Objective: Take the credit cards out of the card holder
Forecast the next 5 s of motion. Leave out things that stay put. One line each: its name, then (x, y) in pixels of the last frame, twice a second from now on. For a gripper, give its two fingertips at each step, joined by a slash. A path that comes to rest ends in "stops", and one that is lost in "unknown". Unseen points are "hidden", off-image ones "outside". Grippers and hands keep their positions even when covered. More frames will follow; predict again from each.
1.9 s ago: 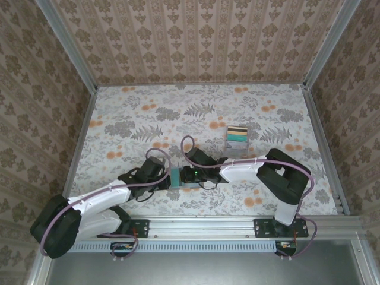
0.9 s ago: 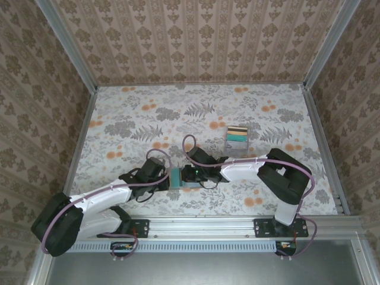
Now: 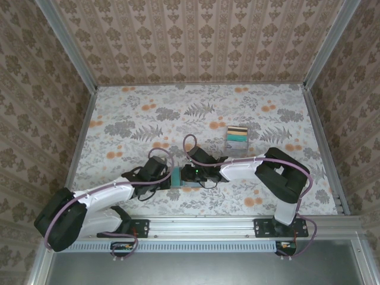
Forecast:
teal credit card: (178, 176) (179, 176) (180, 176) (180, 176) (184, 174) (195, 169) hidden hidden hidden (235, 138) hidden
robot's left gripper: (168, 181)/(168, 181) (168, 181)/(168, 181) (168, 181)/(168, 181) (168, 181)/(168, 181) (168, 181)/(168, 181) (168, 181)/(168, 181) (168, 179)/(171, 179) (164, 171)/(181, 173) (161, 170)/(178, 172) stops
robot's right gripper: (182, 177)/(185, 177) (184, 177)/(184, 177) (188, 176)/(189, 177) (185, 176)/(187, 176) (190, 174)/(191, 174) (200, 168)/(200, 168) (210, 159)/(210, 159) (220, 142)/(220, 142) (233, 136)/(233, 136) (235, 136)/(235, 135) (237, 136)/(237, 136)

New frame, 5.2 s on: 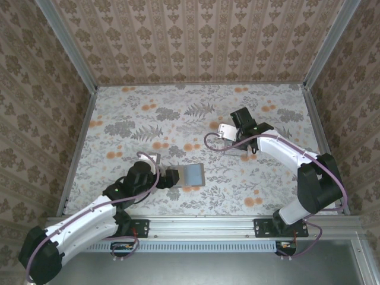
robot's left gripper: (160, 171)/(177, 172) (160, 171)/(177, 172) (160, 172)/(177, 172) (160, 171)/(177, 172) (159, 171)/(176, 172) (159, 172)/(176, 173) (165, 178)/(178, 178) (169, 179)/(182, 179) stops
robot's right gripper: (237, 137)/(238, 137) (239, 136)/(239, 136) (239, 139)/(239, 138) (237, 140)/(238, 137) (235, 133)/(238, 126) (225, 126)/(232, 122) (208, 168)/(212, 167) (204, 178)/(205, 177) (204, 177)/(205, 177) (201, 174)/(202, 174) (201, 175)/(202, 175)

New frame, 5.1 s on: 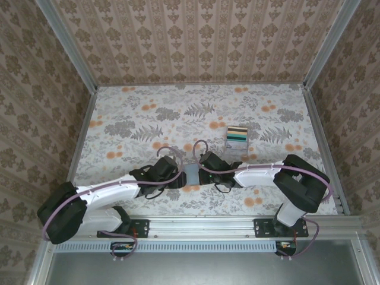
robot's left gripper: (169, 179)/(183, 178) (169, 179)/(183, 179) (175, 177)/(188, 177) (181, 175)/(191, 175) (191, 177)/(199, 177) (171, 174)/(174, 174) (165, 180)/(167, 179) (164, 182)/(164, 182) stops
robot's right gripper: (201, 175)/(202, 175) (201, 176)/(201, 176) (201, 176)/(201, 176) (201, 176)/(202, 176) (205, 169)/(206, 169) (190, 170)/(190, 170) (181, 175)/(182, 175) (182, 177)/(184, 177) (180, 177)/(182, 177) stops

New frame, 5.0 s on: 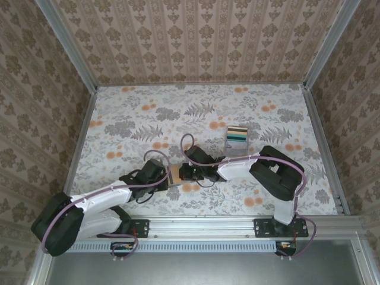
orange credit card: (175, 175) (175, 175) (175, 175) (175, 175) (176, 175) (176, 174) (176, 174) (176, 174) (177, 173) (177, 173) (181, 169)
robot's left gripper: (164, 182)/(164, 182) (164, 182)/(164, 182) (166, 175)/(166, 175) stops

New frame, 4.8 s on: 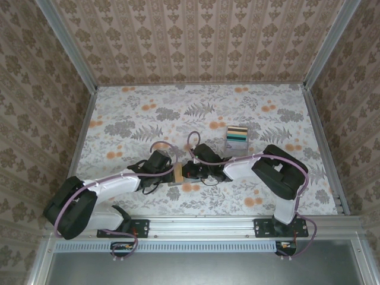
orange credit card: (177, 172) (186, 164) (196, 155) (205, 147) hidden hidden hidden hidden hidden hidden (237, 129)
robot's left gripper: (168, 175)/(168, 175) (168, 175)/(168, 174) (168, 175)/(168, 175) (164, 170)/(174, 170) (159, 168)/(177, 170) (158, 168)/(176, 169) stops
robot's right gripper: (182, 173)/(182, 174) (190, 171)/(190, 171) (198, 164)/(199, 164) (209, 148)/(210, 148) (222, 136)/(223, 136) (231, 134)/(231, 134) (235, 130)/(235, 130) (237, 132)/(237, 131) (239, 133)/(239, 133) (237, 129)/(241, 119) (235, 120)/(242, 111)

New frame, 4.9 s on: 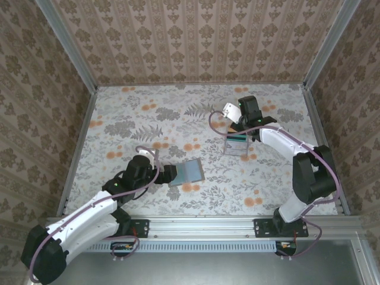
robot's left gripper: (156, 167)/(174, 168) (158, 170)/(174, 170) (165, 181)/(177, 181) (170, 180)/(181, 180) (168, 181)/(179, 180) (164, 180)/(175, 180) (165, 179)/(175, 179) (165, 175)/(175, 174) (168, 175)/(178, 174) (171, 174)/(183, 173) (177, 171)/(187, 171)
robot's right gripper: (236, 123)/(242, 113) (218, 124)/(227, 121) (206, 168)/(210, 167) (201, 174)/(202, 174) (199, 176)/(201, 176) stops

